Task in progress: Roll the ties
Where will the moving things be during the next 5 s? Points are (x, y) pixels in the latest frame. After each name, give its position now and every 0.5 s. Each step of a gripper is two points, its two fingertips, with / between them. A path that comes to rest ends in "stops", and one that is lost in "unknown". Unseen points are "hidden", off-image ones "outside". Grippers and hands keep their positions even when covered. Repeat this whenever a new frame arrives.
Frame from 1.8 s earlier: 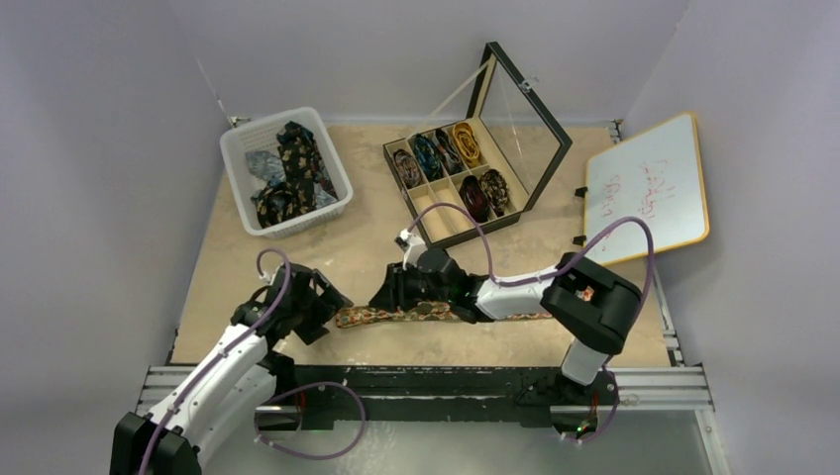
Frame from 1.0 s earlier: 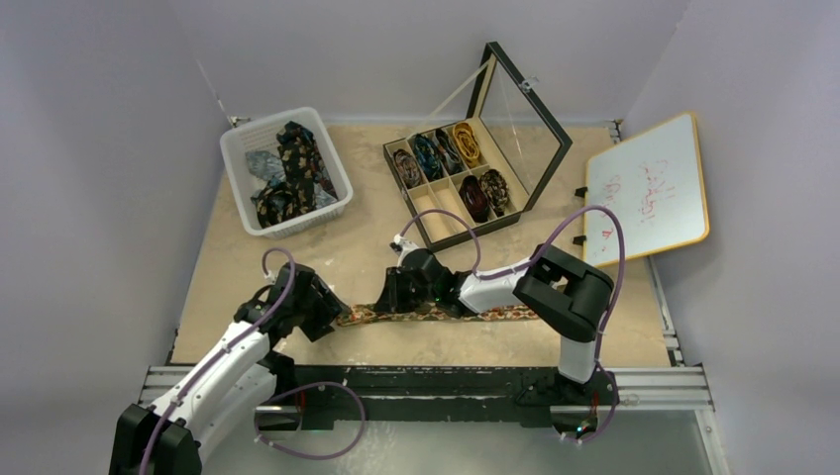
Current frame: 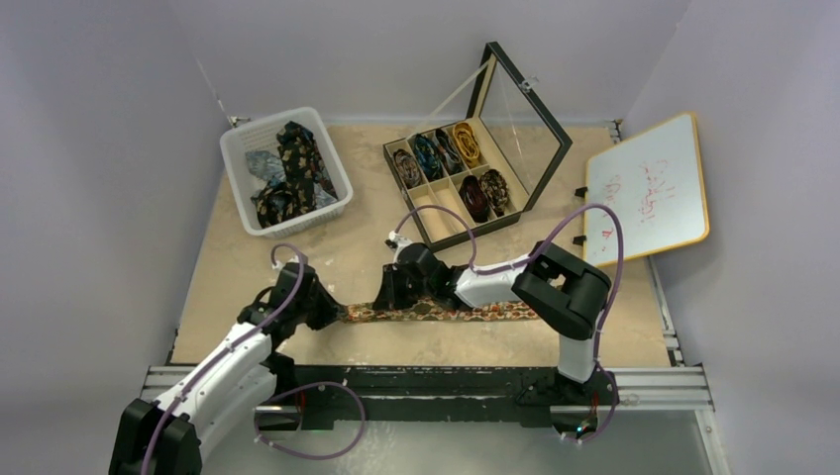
robot's left gripper: (344, 312)/(346, 310) (341, 304)/(343, 302) (344, 298)/(346, 297) (369, 294)/(371, 293) (375, 298)/(377, 297) (388, 302)/(398, 301) (374, 280)/(405, 276) (346, 297)/(375, 288) (352, 307)/(377, 297) (358, 307)/(379, 298) (344, 307)/(368, 295)
robot's right gripper: (374, 305)/(376, 305) (374, 304)/(375, 304) (370, 303)/(371, 303) (369, 302)/(369, 302) (393, 284)/(394, 284) (419, 272)/(435, 274) (411, 278)/(431, 280) (393, 294)/(405, 294) (393, 301)/(399, 301) (391, 305)/(393, 305) (388, 291)/(402, 286)

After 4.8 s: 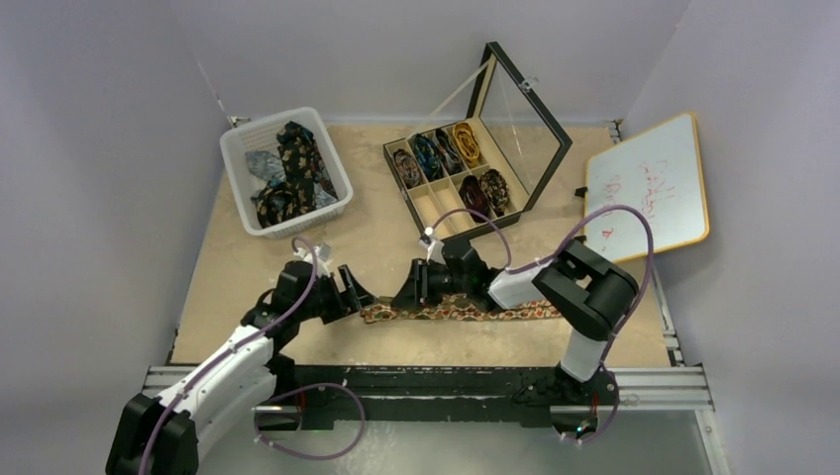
robot's left gripper: (354, 308)/(376, 299) (326, 302)/(353, 284) (320, 303)/(345, 280) (323, 299)/(347, 277) (325, 299)/(349, 276) (328, 304)/(352, 282) (335, 310)/(356, 290) (343, 310)/(362, 294) (345, 311)/(363, 296) (352, 315)/(364, 304) (357, 311)/(369, 301)
robot's right gripper: (391, 302)/(398, 303) (380, 304)/(391, 270) (378, 319)/(378, 281) (376, 326)/(373, 290) (373, 317)/(371, 301) (374, 322)/(370, 291) (384, 293)/(402, 264) (388, 303)/(404, 302) (387, 296)/(397, 296) (393, 300)/(400, 300) (396, 300)/(402, 300)

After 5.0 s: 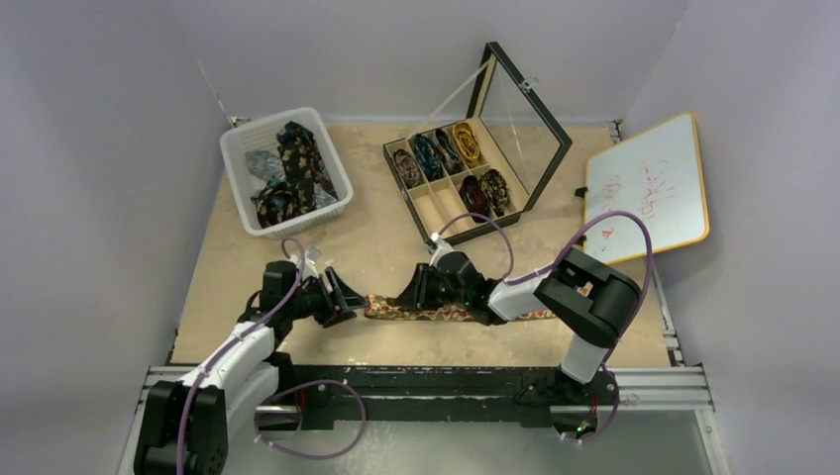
robot's left gripper: (356, 312)/(368, 301) (363, 314)/(375, 304) (374, 313)/(383, 304) (376, 312)/(379, 309) (364, 307)/(378, 295) (335, 317)/(355, 297) (331, 319)/(351, 299) (333, 319)/(353, 300) (340, 309)/(361, 292) (352, 301)/(372, 289) (356, 299)/(376, 290)
robot's right gripper: (396, 300)/(402, 300) (401, 304)/(404, 305) (403, 305)/(405, 305) (399, 301)/(409, 300) (386, 304)/(401, 277) (376, 320)/(380, 284) (375, 319)/(376, 298) (374, 322)/(376, 292) (388, 282)/(411, 261) (406, 304)/(415, 304) (402, 302)/(409, 303)

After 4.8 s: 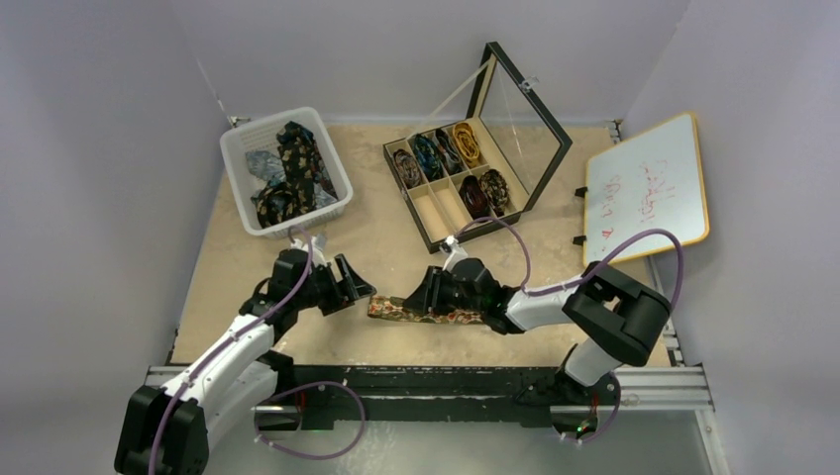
robot's left gripper: (355, 300)/(374, 290) (361, 301)/(379, 294) (367, 307)/(382, 301) (372, 308)/(382, 300) (376, 308)/(384, 301) (380, 307)/(381, 306) (363, 286)/(365, 285) (356, 292)/(359, 291) (359, 291)/(363, 291) (368, 298)/(372, 298) (387, 293)/(390, 293)
robot's right gripper: (403, 303)/(411, 304) (406, 303)/(409, 303) (408, 303)/(410, 303) (409, 303)/(410, 303) (409, 303)/(409, 304) (402, 299)/(413, 298) (388, 275)/(406, 263) (384, 292)/(390, 291) (371, 293)/(374, 293) (418, 251)/(425, 253) (436, 274)/(443, 276)

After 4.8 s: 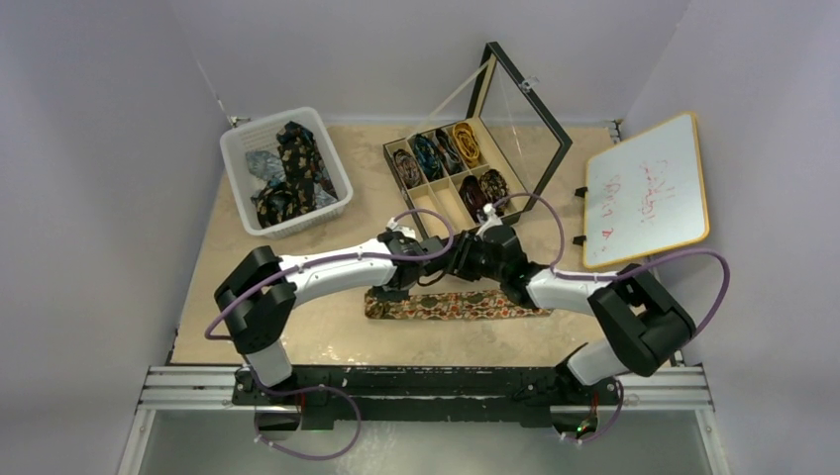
robot's left gripper: (380, 296)/(384, 296) (402, 292)/(408, 294) (418, 289)/(439, 294) (363, 269)/(388, 265) (344, 295)/(364, 284) (346, 292)/(366, 282) (347, 291)/(366, 281) (348, 291)/(366, 282) (348, 293)/(367, 283) (341, 294)/(360, 283) (329, 302)/(349, 288)
robot's right gripper: (434, 263)/(441, 265) (440, 279)/(450, 282) (449, 267)/(474, 273) (413, 262)/(437, 244) (399, 301)/(405, 267) (399, 304)/(407, 272) (393, 312)/(401, 280) (393, 309)/(401, 278) (400, 304)/(405, 286) (382, 303)/(384, 286) (376, 314)/(373, 289)

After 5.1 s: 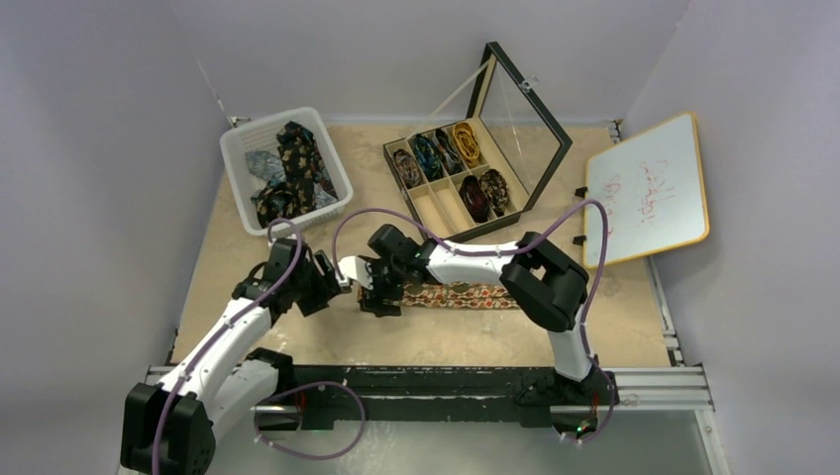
robot's left gripper: (329, 302)/(349, 288) (337, 293)/(357, 280) (340, 288)/(360, 277) (343, 294)/(362, 283) (345, 294)/(364, 284) (345, 293)/(364, 283) (347, 295)/(366, 285) (350, 294)/(368, 285) (356, 293)/(373, 286) (364, 292)/(377, 287) (371, 289)/(373, 288)
robot's right gripper: (377, 316)/(373, 286) (388, 285)/(404, 251) (419, 250)/(447, 249) (402, 274)/(420, 276) (389, 279)/(403, 281) (388, 281)/(400, 283) (388, 287)/(396, 288) stops

